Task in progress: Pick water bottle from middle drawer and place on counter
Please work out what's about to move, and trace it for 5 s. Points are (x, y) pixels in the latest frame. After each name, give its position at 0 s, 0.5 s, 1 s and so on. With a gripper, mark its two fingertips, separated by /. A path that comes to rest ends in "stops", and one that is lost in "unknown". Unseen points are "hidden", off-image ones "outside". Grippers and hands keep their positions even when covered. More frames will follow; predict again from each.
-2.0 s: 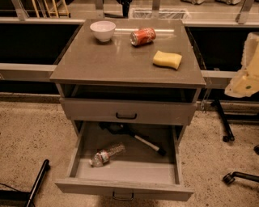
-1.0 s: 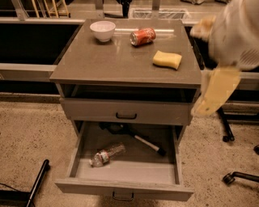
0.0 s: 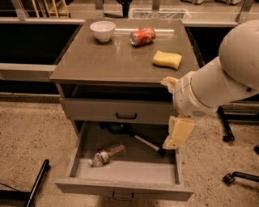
robot gripper with yellow fingers: (166, 147)/(162, 82) (151, 146)/(148, 86) (129, 151)/(127, 104) (139, 149)/(134, 103) (142, 152)/(135, 107) (142, 156)/(132, 112) (142, 161)/(129, 117) (143, 168)/(123, 126) (141, 169)/(122, 127) (132, 166)/(118, 135) (128, 165)/(117, 142)

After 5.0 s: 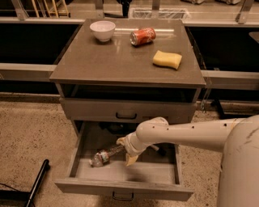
clear plastic water bottle: (107, 155) (107, 155) (107, 155) (107, 156) (106, 157) (106, 157) (106, 157) (108, 154) (108, 146) (105, 137) (103, 127)
robot gripper with yellow fingers: (128, 165)/(117, 142) (122, 166)/(111, 143) (117, 166)/(107, 143) (115, 166)/(106, 144) (112, 165)/(106, 147) (111, 163)/(107, 148) (112, 163)/(108, 149) (114, 160)/(109, 146) (117, 151)/(110, 136) (114, 144)/(108, 128) (112, 135)/(107, 118)

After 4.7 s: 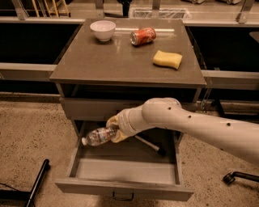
clear plastic water bottle: (104, 135) (103, 124) (102, 113) (101, 95) (100, 77) (99, 64) (100, 61) stops
robot gripper with yellow fingers: (113, 141)/(107, 125) (112, 131)/(107, 114) (111, 122)/(106, 103) (109, 104)/(105, 86) (107, 86)/(103, 68) (104, 72)/(101, 54) (105, 69)/(102, 51) (107, 68)/(103, 50) (106, 70)/(103, 48) (105, 71)/(103, 44) (106, 76)/(104, 37)

